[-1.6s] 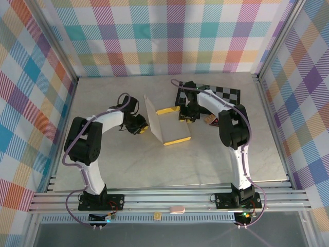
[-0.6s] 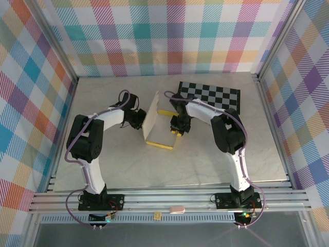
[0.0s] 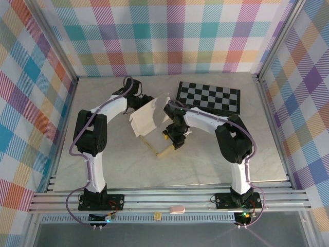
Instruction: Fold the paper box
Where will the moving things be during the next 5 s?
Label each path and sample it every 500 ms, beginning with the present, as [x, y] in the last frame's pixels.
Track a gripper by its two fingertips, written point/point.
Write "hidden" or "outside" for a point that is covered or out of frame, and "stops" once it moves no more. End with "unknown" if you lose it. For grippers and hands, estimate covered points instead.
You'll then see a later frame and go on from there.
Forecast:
yellow paper box: [159, 127] [159, 127] [159, 127] [159, 127] [158, 125] [157, 122] [158, 122] [160, 122] [163, 122] [163, 121] [162, 118]
robot's left gripper: [151, 111]/[156, 106] [125, 103]/[134, 98] [124, 129]/[133, 126] [129, 131]/[134, 130] [132, 127]/[133, 126] [133, 123]/[133, 123] [134, 120]/[134, 120] [140, 113]/[140, 113] stops
robot's right gripper: [167, 139]/[173, 147] [183, 108]/[192, 114] [175, 97]/[182, 95] [167, 109]/[172, 104] [168, 105]/[173, 100] [170, 103]/[172, 101] [171, 99]/[175, 95] [182, 106]/[186, 103] [183, 107]/[187, 104] [182, 108]/[185, 106] [183, 111]/[183, 111]

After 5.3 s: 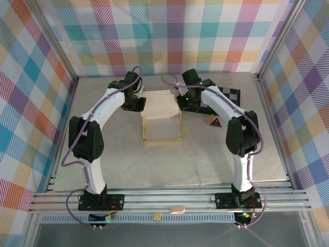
yellow paper box: [161, 116] [157, 110] [157, 111] [156, 111] [158, 115] [160, 117] [160, 117] [161, 117] [162, 119] stops
robot's left gripper: [140, 110]/[140, 110] [139, 103]/[139, 103] [138, 111]/[138, 111] [139, 113]/[139, 113] [141, 115]/[141, 115] [142, 115]/[142, 115] [143, 116]/[144, 116] [144, 116]/[144, 116] [144, 116]/[144, 116] [140, 123]/[146, 121] [137, 120]/[142, 114]
robot's right gripper: [180, 105]/[180, 105] [173, 99]/[173, 99] [171, 104]/[171, 104] [171, 106]/[171, 106] [169, 109]/[176, 109] [170, 108]/[178, 111] [172, 99]/[177, 107] [171, 101]/[172, 108] [172, 107]/[172, 108] [173, 115]/[173, 115] [173, 118]/[173, 118]

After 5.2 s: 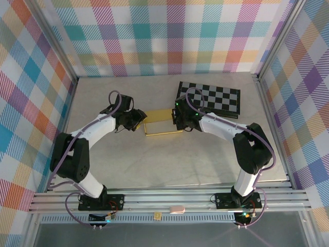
robot's left gripper: [140, 124]/[145, 118] [146, 119]/[148, 116] [146, 121]/[148, 118] [146, 120]/[148, 118] [147, 120]/[148, 119] [147, 121]/[148, 120] [140, 135]/[145, 131] [139, 133]/[144, 130] [139, 134]/[145, 131] [139, 132]/[145, 128] [138, 130]/[144, 127]
robot's right gripper: [173, 118]/[173, 119] [173, 119]/[173, 119] [173, 116]/[176, 124] [191, 103]/[197, 112] [180, 118]/[184, 122] [181, 120]/[182, 122] [185, 125]/[186, 126] [180, 123]/[187, 127] [175, 128]/[181, 131] stops

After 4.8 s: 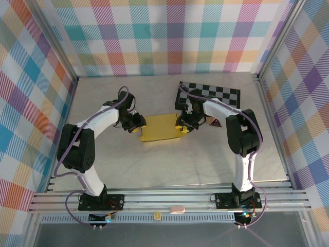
yellow paper box: [161, 128] [161, 128] [161, 128] [161, 128] [161, 128] [162, 128] [164, 129] [165, 129] [165, 130] [166, 126] [169, 127]
robot's left gripper: [138, 129]/[144, 126] [141, 130]/[144, 128] [142, 129]/[144, 128] [143, 129]/[144, 129] [143, 129]/[145, 128] [143, 132]/[146, 130] [146, 131]/[146, 131] [147, 133]/[147, 133] [147, 134]/[147, 134] [141, 124]/[144, 122] [159, 128]/[164, 133]

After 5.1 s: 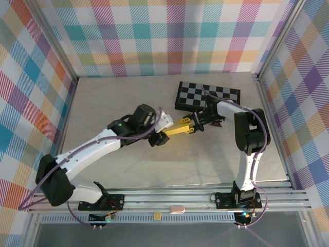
yellow paper box: [170, 128] [171, 130] [172, 132] [172, 132] [172, 134] [172, 135] [169, 141] stops
robot's left gripper: [163, 130]/[168, 137] [168, 132]/[170, 141] [165, 125]/[169, 135] [164, 127]/[169, 143] [165, 130]/[169, 140] [166, 133]/[168, 140] [162, 140]/[164, 147] [160, 138]/[163, 145] [161, 138]/[163, 145] [162, 136]/[164, 143] [162, 136]/[165, 143]
robot's right gripper: [180, 124]/[183, 130] [183, 126]/[186, 131] [184, 126]/[186, 132] [183, 128]/[185, 133] [183, 127]/[185, 134] [184, 123]/[188, 135] [196, 120]/[201, 132] [197, 123]/[201, 123] [190, 130]/[195, 126] [188, 129]/[191, 125] [188, 128]/[190, 126]

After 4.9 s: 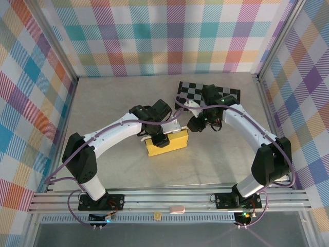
robot's left gripper: [162, 136]/[165, 143] [163, 135]/[166, 143] [163, 136]/[166, 142] [164, 136]/[166, 142] [164, 135]/[167, 142] [165, 135]/[168, 141] [166, 135]/[168, 140] [165, 135]/[168, 141] [164, 133]/[166, 138] [162, 132]/[166, 138] [160, 121]/[167, 128]

